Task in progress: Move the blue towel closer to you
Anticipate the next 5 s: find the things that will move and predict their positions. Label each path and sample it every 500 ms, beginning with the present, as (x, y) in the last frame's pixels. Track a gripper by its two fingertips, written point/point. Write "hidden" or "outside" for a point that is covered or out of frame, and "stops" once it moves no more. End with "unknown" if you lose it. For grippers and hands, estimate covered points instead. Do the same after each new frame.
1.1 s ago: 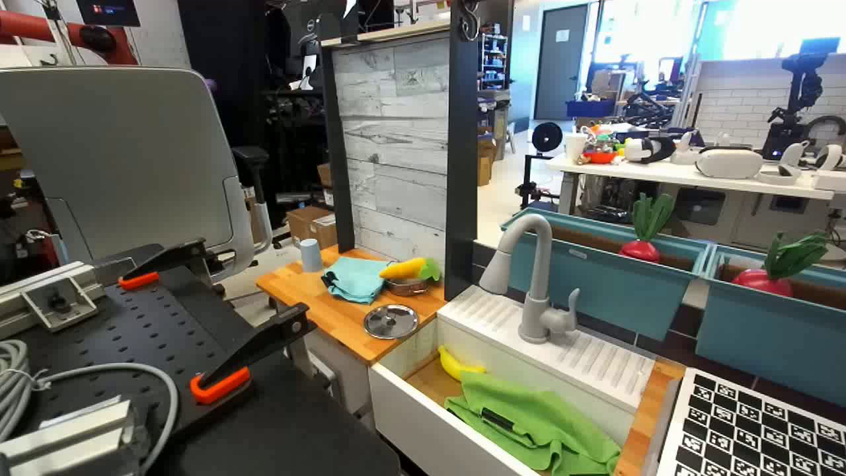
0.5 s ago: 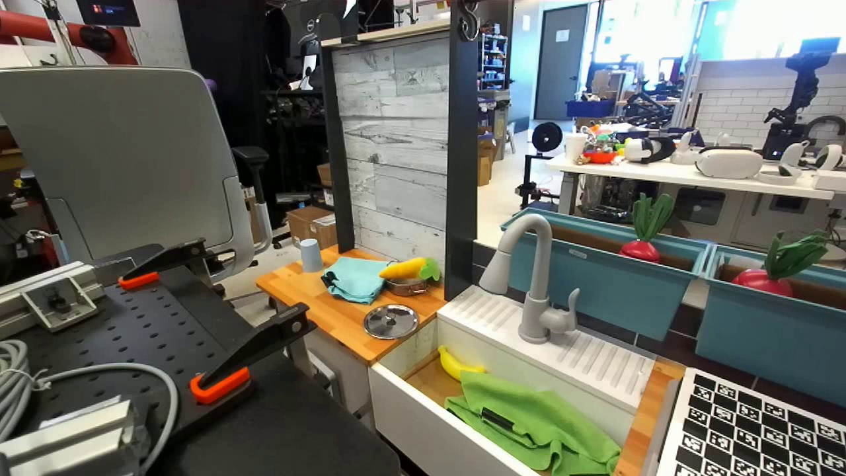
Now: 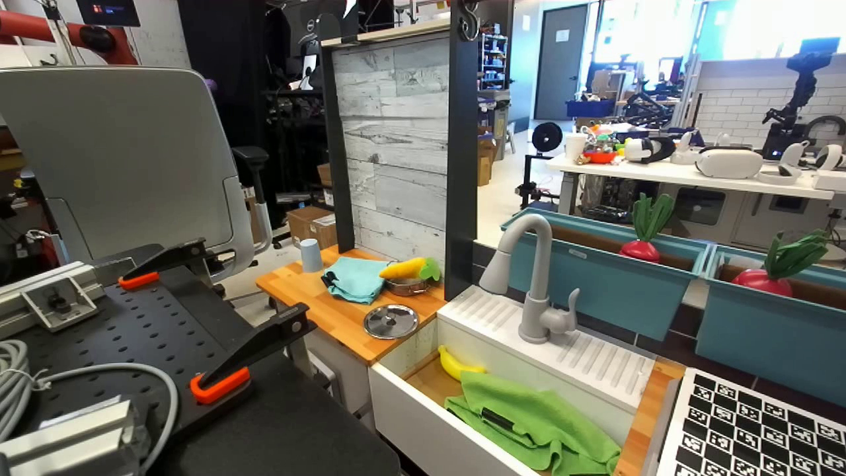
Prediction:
gripper: outside outside outside (302, 101)/(267, 100) (331, 181)/(297, 172) (352, 228)/(322, 215) (362, 254)/(334, 239) (366, 271)/(340, 257) (368, 284)/(344, 271) (367, 282)/(343, 272) (363, 283)/(337, 276)

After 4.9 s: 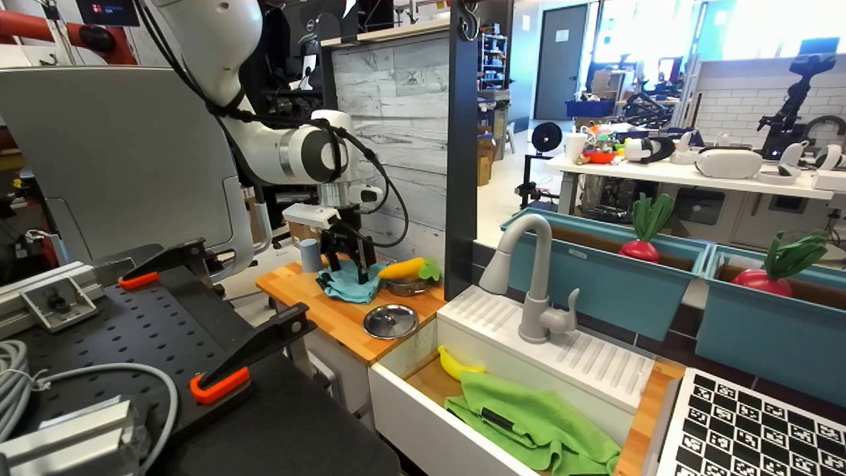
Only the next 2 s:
light blue towel: (350, 282) (349, 282) (342, 287) (332, 299) (330, 303)
gripper: (363, 283)/(337, 275) (362, 287)/(336, 279) (356, 297)/(330, 287) (340, 311)/(313, 298) (341, 302)/(313, 289)

